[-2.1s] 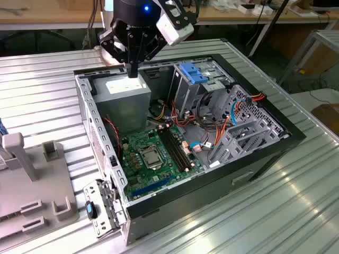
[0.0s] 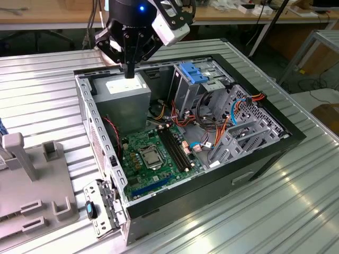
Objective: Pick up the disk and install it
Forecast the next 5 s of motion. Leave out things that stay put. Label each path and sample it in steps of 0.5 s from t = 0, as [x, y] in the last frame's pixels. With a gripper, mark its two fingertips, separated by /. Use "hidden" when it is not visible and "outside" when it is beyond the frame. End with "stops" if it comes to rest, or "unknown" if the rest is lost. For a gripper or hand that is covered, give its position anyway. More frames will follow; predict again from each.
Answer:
gripper: [132, 77]/[132, 77] [131, 77]/[131, 77] [128, 78]/[128, 78] [126, 78]/[125, 78] [122, 79]/[122, 79] [120, 79]/[120, 79] [118, 80]/[117, 80] [115, 80]/[115, 80] [112, 80]/[112, 81] [110, 81]/[109, 81] [107, 81]/[107, 81]

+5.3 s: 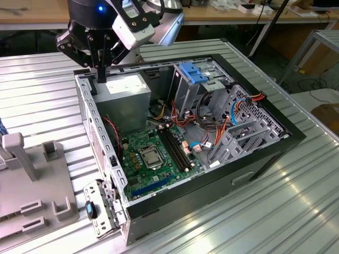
gripper: [105, 82]/[104, 82] [102, 82]/[102, 82] [98, 83]/[98, 83] [95, 83]/[94, 83] [89, 84]/[88, 84] [83, 84]/[83, 84] [73, 83]/[73, 84] [66, 85]/[65, 85] [54, 86]/[54, 86] [45, 86]/[45, 86] [27, 87]/[26, 87]

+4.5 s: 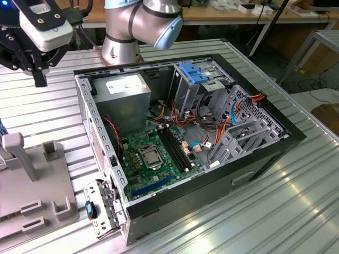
gripper: [45, 86]/[45, 86] [27, 87]/[26, 87] [8, 88]/[7, 89] outside outside outside outside outside outside outside outside

